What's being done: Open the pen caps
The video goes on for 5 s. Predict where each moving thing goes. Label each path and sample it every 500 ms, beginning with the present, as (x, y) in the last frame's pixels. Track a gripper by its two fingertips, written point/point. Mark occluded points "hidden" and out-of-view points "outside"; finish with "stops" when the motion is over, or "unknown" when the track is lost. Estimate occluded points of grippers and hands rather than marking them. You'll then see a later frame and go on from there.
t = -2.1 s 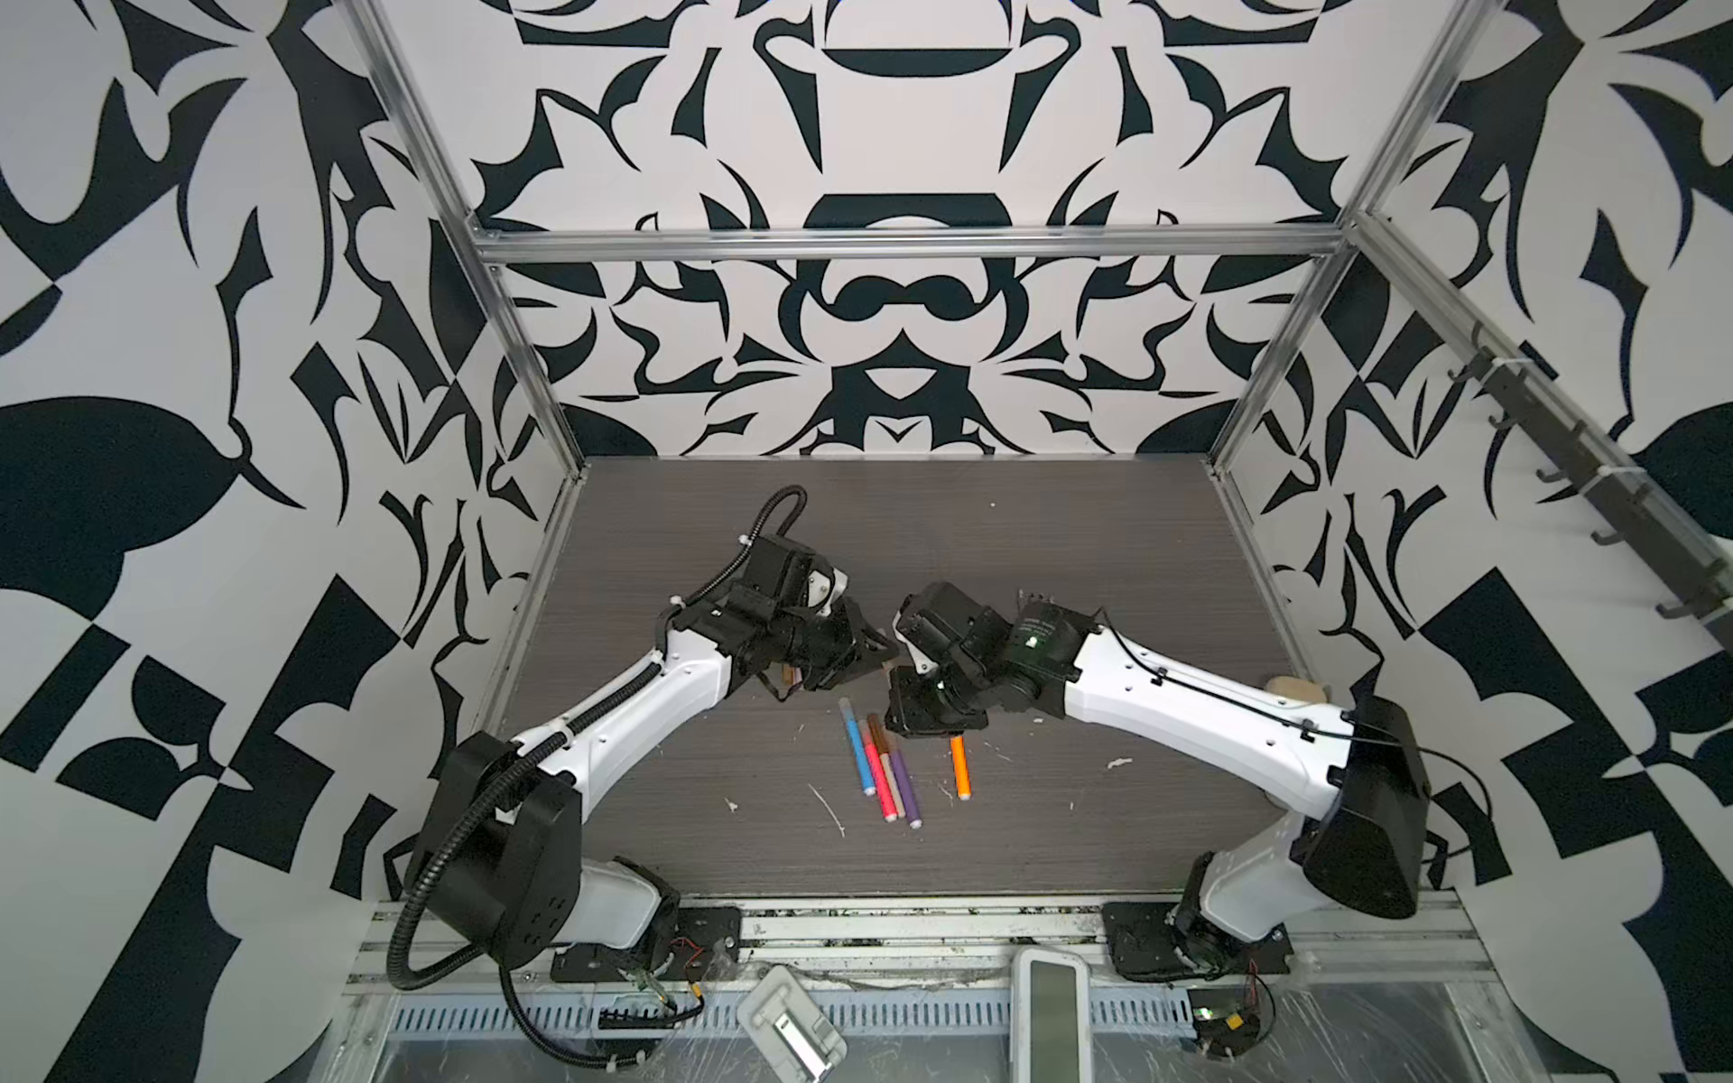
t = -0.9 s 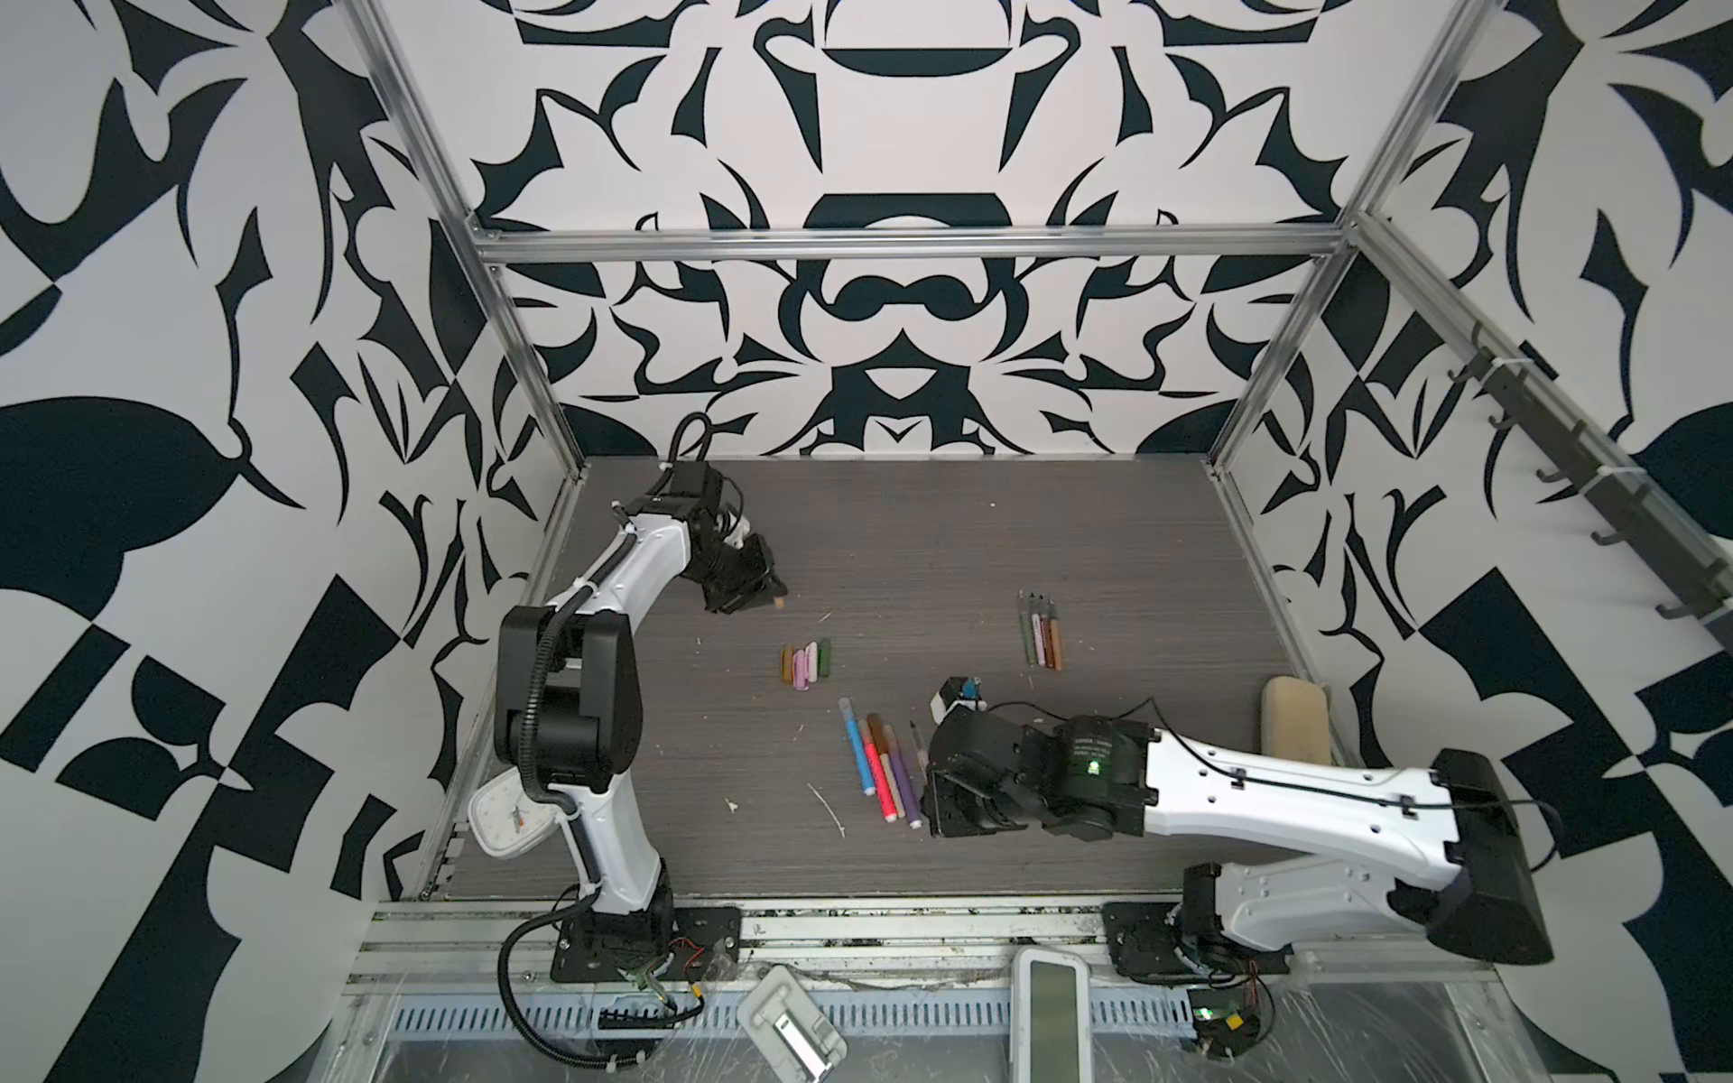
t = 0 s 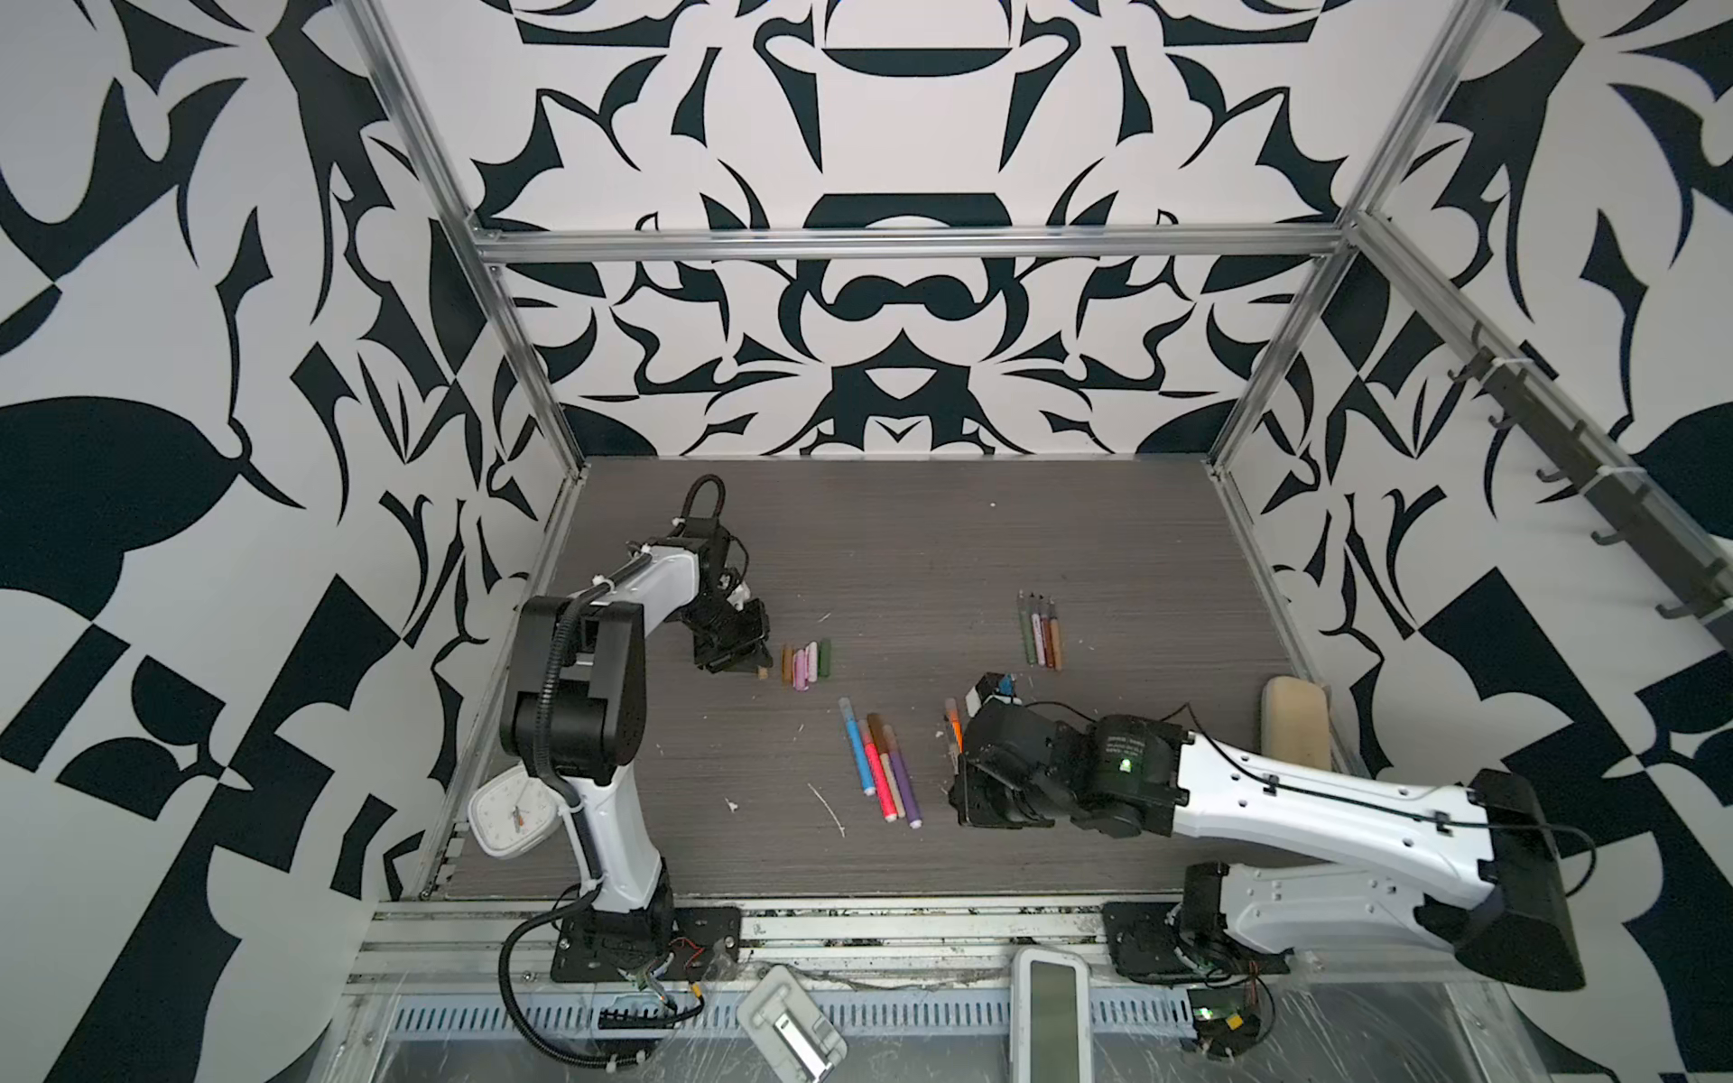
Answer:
ochre pen: (953, 755) (956, 753) (956, 753) (1043, 671) (1075, 620) (1071, 631) (1067, 641) stops
robot's left gripper: (764, 668)/(771, 665) (766, 672)/(779, 666) (767, 672)/(782, 666) (777, 613)/(792, 605) (800, 613)/(812, 602) (798, 604)/(810, 593) (803, 605)/(815, 594) (805, 604)/(817, 594) (808, 610)/(818, 599) (808, 607)/(818, 596) (808, 624)/(818, 613)
robot's right gripper: (953, 797)/(958, 798) (954, 797)/(959, 797) (953, 797)/(958, 797) (1036, 696)/(1040, 698) (1068, 637)/(1072, 640) (1068, 645)/(1071, 647) (1064, 653)/(1068, 654) (1061, 658)/(1076, 665) (1052, 656)/(1064, 665) (1058, 643)/(1075, 652) (920, 717)/(937, 710)

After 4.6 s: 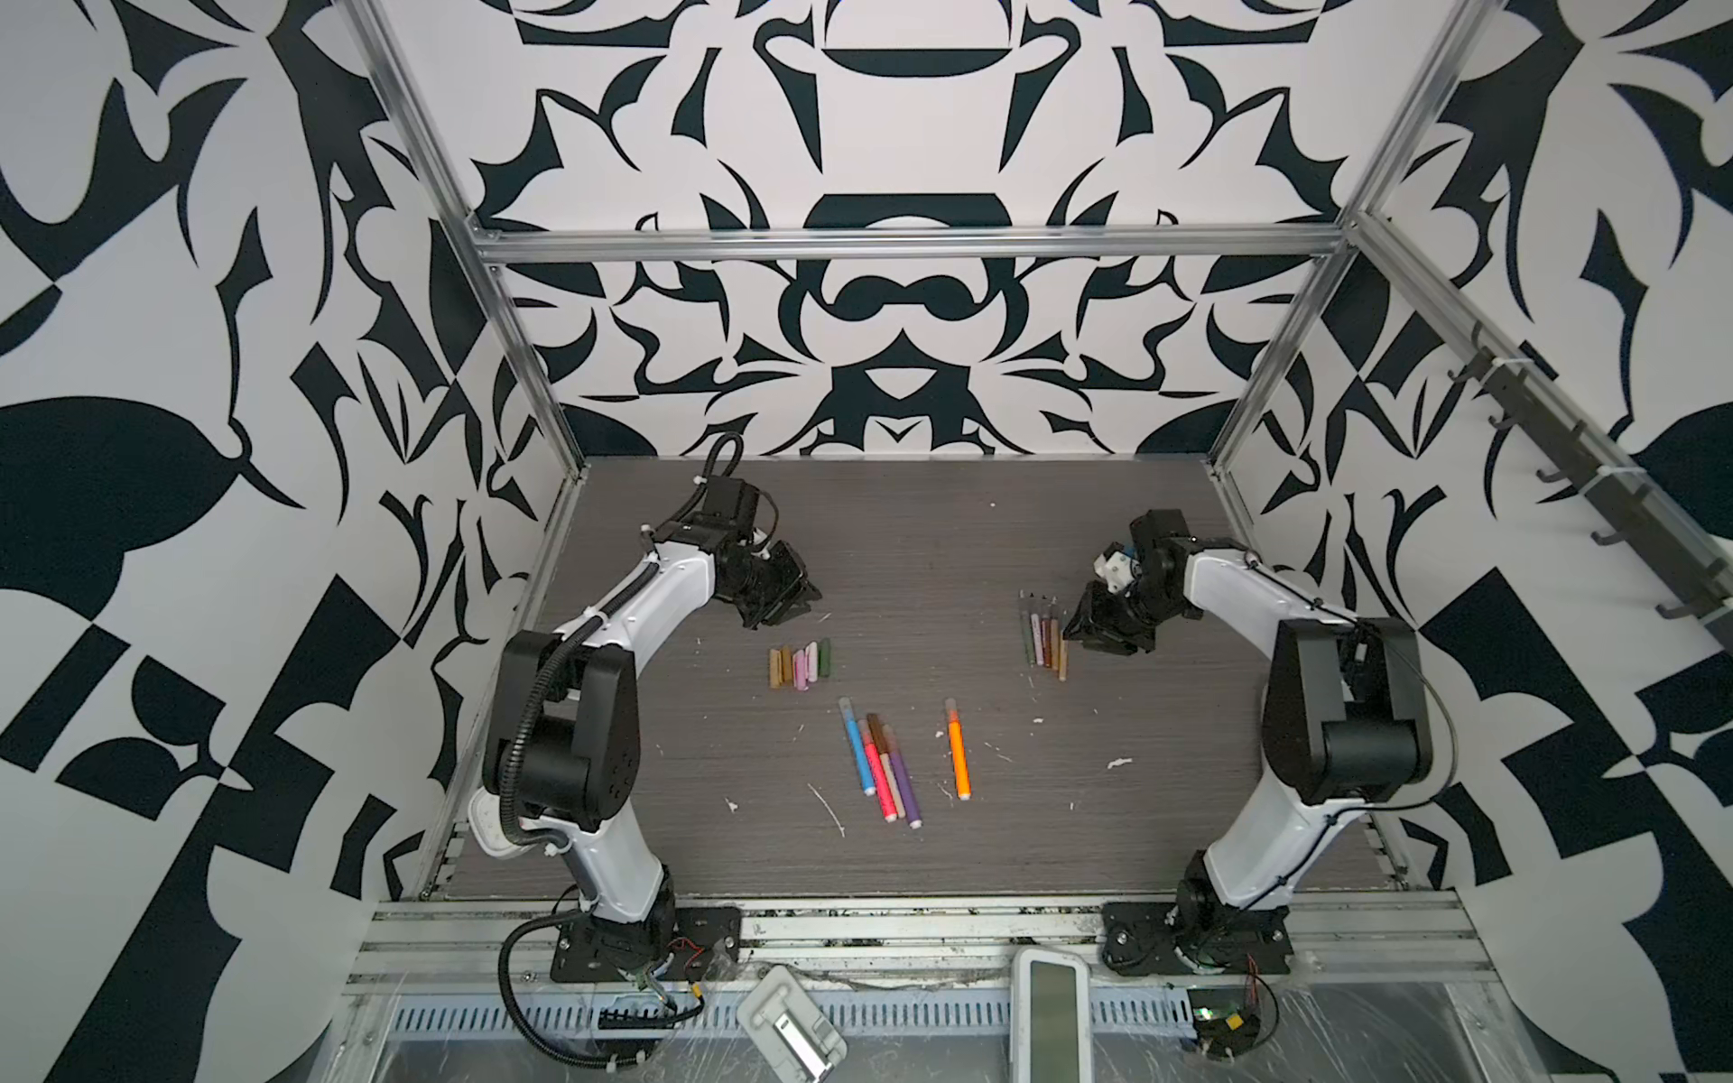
beige pen: (888, 769) (888, 769) (888, 769) (889, 770) (894, 772) (897, 762) (908, 715) (932, 673) (921, 669) (925, 651) (931, 646)
brown pen cap: (877, 734) hidden hidden hidden hidden hidden hidden (922, 640) (913, 634) (914, 619) (917, 614)
robot's left gripper: (809, 606)/(819, 595) (808, 625)/(817, 614) (805, 628)/(815, 617) (803, 632)/(813, 621) (797, 640)/(808, 629) (800, 633)/(811, 622) (829, 632)/(844, 619) (875, 637)/(895, 620) (904, 635)/(923, 620) (918, 626)/(929, 616) (923, 624)/(929, 619)
robot's right gripper: (1062, 636)/(1079, 644) (896, 751)/(910, 742) (885, 787)/(892, 783) (892, 799)/(901, 795) (901, 793)/(910, 789) (901, 788)/(906, 785) (917, 725)/(921, 724) (937, 700)/(940, 700) (925, 687)/(928, 688) (927, 669)/(930, 670) (927, 666)/(936, 669)

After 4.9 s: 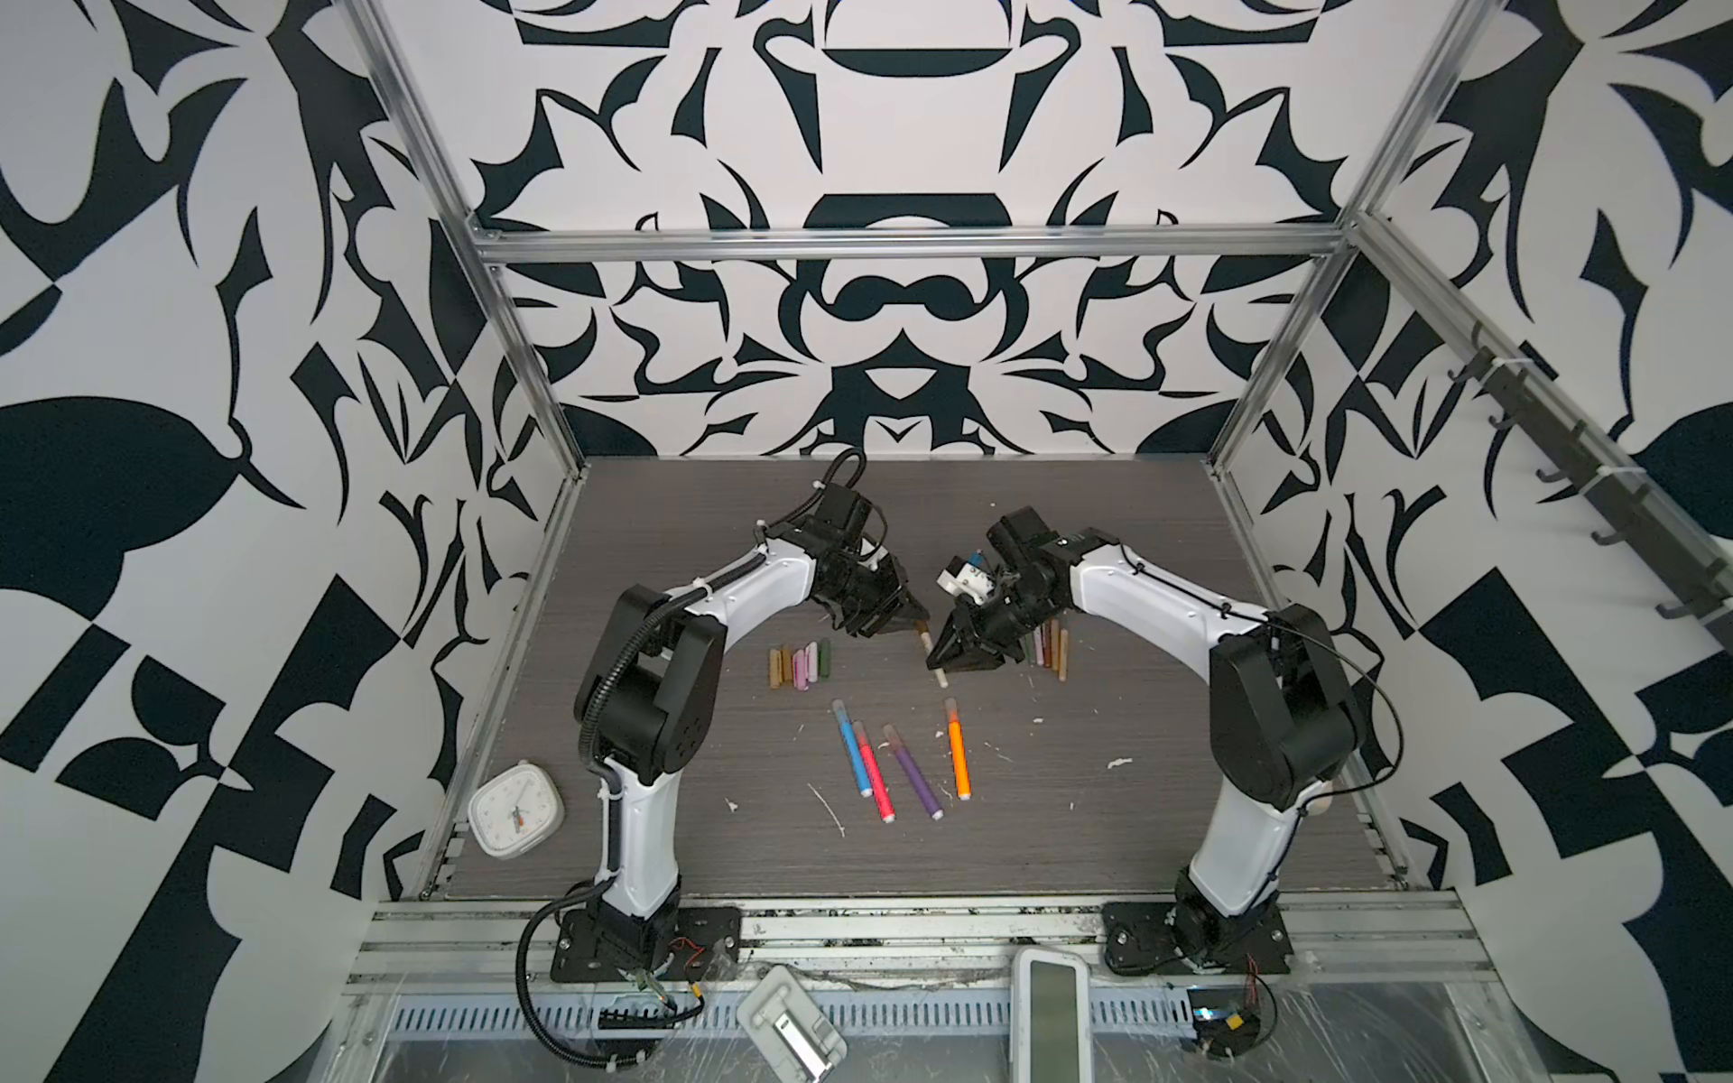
beige pen: (931, 647) (927, 644) (923, 643) (927, 648) (929, 650) (927, 647) (910, 631) (891, 656) (918, 679) (934, 674) (934, 674)
brown pen cap: (918, 615) (915, 612) (913, 610) (914, 615) (915, 617) (912, 614) (890, 601) hidden (734, 609) (744, 634) (757, 658)
robot's left gripper: (922, 624)/(928, 619) (923, 624)/(929, 619) (922, 627)/(934, 616) (924, 629)/(930, 624) (925, 629)/(930, 623) (924, 629)/(930, 623) (889, 577)/(894, 572) (846, 579)/(851, 572) (740, 580)/(746, 575) (746, 657)/(754, 656) (754, 665)/(762, 664)
robot's right gripper: (928, 666)/(935, 669) (931, 666)/(934, 667) (923, 661)/(926, 663) (929, 665)/(939, 669) (939, 645)/(952, 648) (928, 669)/(930, 670) (902, 626)/(905, 626) (895, 662)/(897, 662) (925, 709)/(927, 709) (942, 693)/(944, 693) (942, 695)/(945, 695)

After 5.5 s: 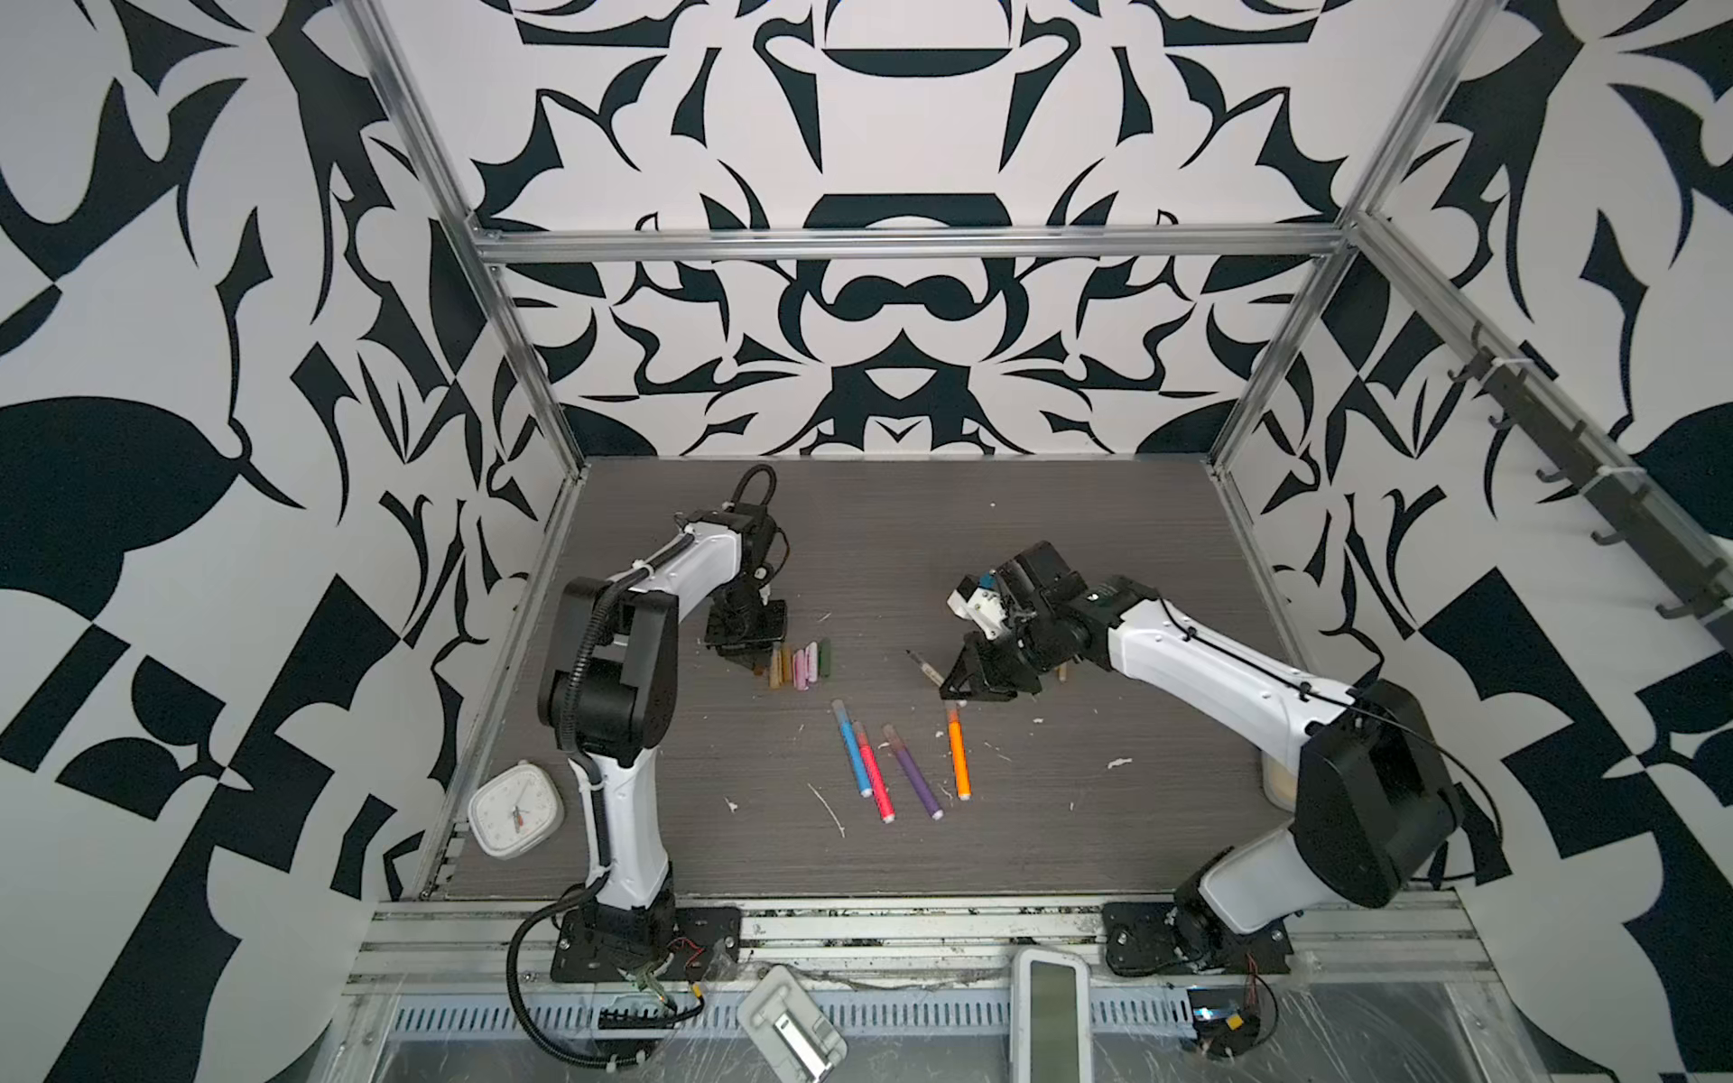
beige pen: (934, 674) (934, 674) (934, 674) (934, 674) (936, 674) (1044, 622) (1079, 606) (1082, 620) (1079, 638) stops
brown pen cap: (761, 663) (761, 663) (759, 663) (762, 699) stops
robot's left gripper: (755, 666)/(768, 665) (755, 665)/(769, 664) (748, 661)/(757, 661) (757, 694)/(774, 692) (761, 686)/(780, 683) (782, 655)/(801, 649) (780, 646)/(798, 639) (771, 653)/(789, 645) (776, 649)/(792, 641) (776, 652)/(792, 644) (758, 713)/(776, 704)
robot's right gripper: (942, 695)/(945, 695) (942, 695)/(945, 695) (942, 695)/(945, 695) (943, 695)/(945, 695) (943, 695)/(946, 695) (1050, 618)/(1053, 620) (1075, 622)/(1078, 624) (1077, 621)/(1080, 623) (1076, 647)/(1085, 653) stops

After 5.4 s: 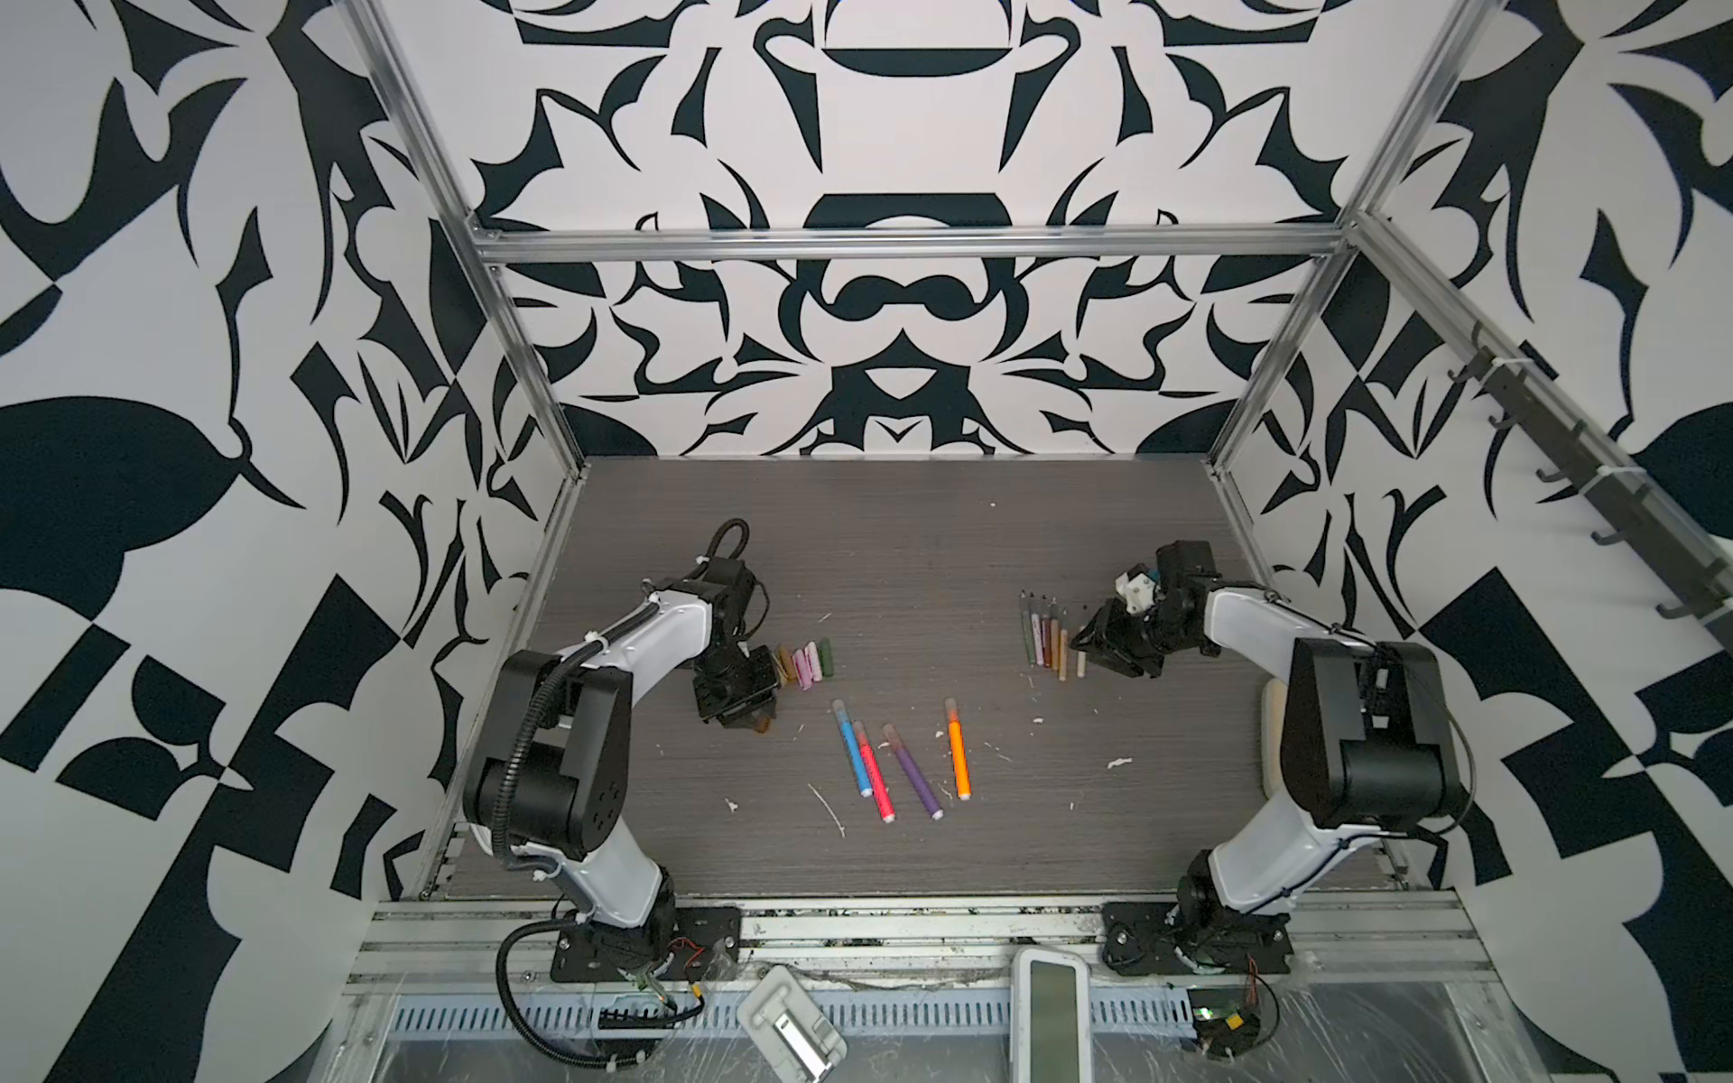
brown pen cap: (764, 712) (764, 710) (759, 685) (760, 661) stops
orange marker: (959, 750) (959, 750) (959, 750) (959, 750) (959, 750) (959, 750) (959, 750) (959, 750) hidden hidden (910, 693)
robot's left gripper: (756, 724)/(773, 715) (755, 716)/(769, 710) (757, 700)/(768, 696) (756, 667)/(766, 663) (757, 666)/(769, 661) (756, 657)/(771, 651) (766, 627)/(780, 618) (794, 606)/(805, 595) (798, 638)/(808, 627) (802, 644)/(812, 633) (815, 653)/(832, 633)
robot's right gripper: (1072, 645)/(1088, 656) (1073, 643)/(1088, 654) (1073, 644)/(1089, 655) (1076, 626)/(1090, 638) (1075, 626)/(1089, 638) (1077, 628)/(1091, 639) (998, 656)/(1015, 660) (946, 743)/(967, 741) (951, 784)/(973, 781) (951, 792)/(967, 790) (932, 750)/(938, 749)

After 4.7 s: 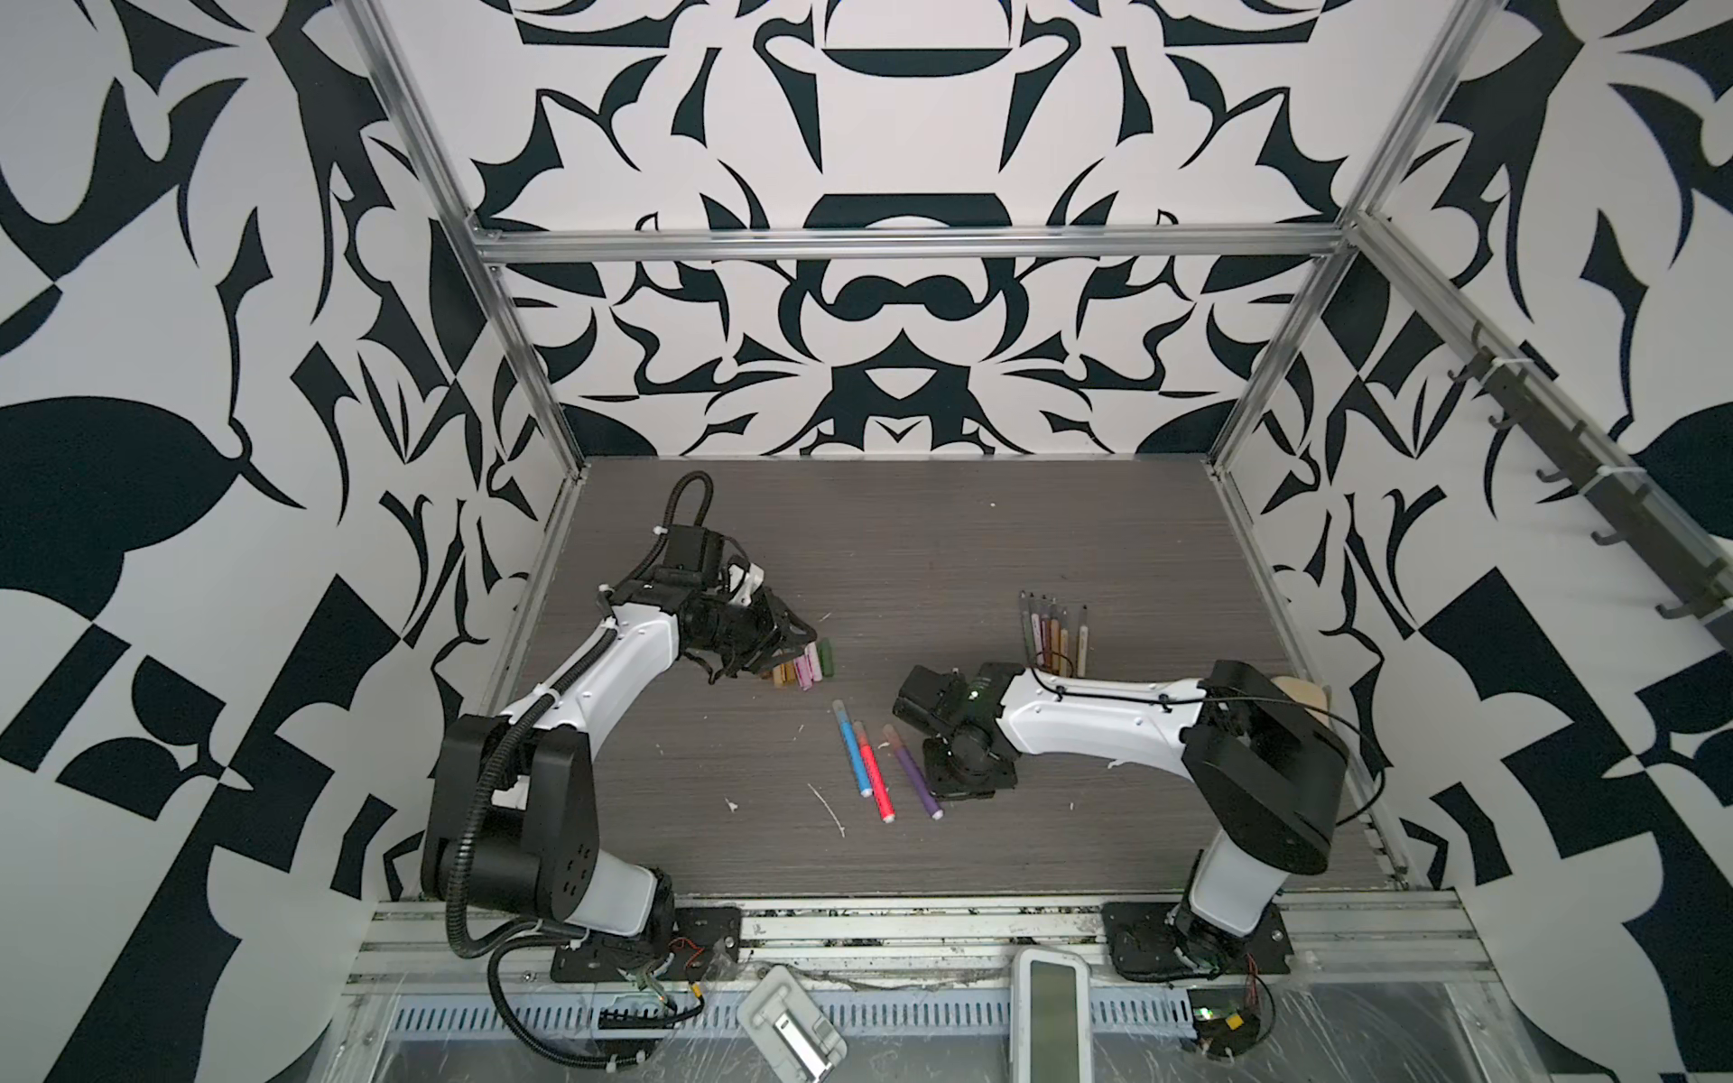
orange marker: hidden (910, 693) (872, 687) (858, 682) (853, 682) (855, 682) (877, 707) (913, 747) (938, 724) (959, 686) (980, 647)
robot's left gripper: (802, 649)/(815, 636) (825, 649)/(843, 627) (852, 654)/(871, 633) (854, 654)/(871, 635) (857, 651)/(864, 644) (859, 653)/(864, 647) (859, 644)/(864, 638) (782, 537)/(787, 531) (823, 618)/(831, 613) (853, 662)/(862, 660) (843, 669)/(852, 667)
robot's right gripper: (957, 790)/(962, 789) (914, 727)/(921, 726) (871, 726)/(877, 726) (852, 726)/(858, 727) (846, 727)/(852, 728) (846, 712)/(863, 717) (847, 695)/(851, 696) (902, 770)/(908, 771) (981, 727)/(987, 728) (988, 688)/(994, 688) (978, 663)/(985, 663)

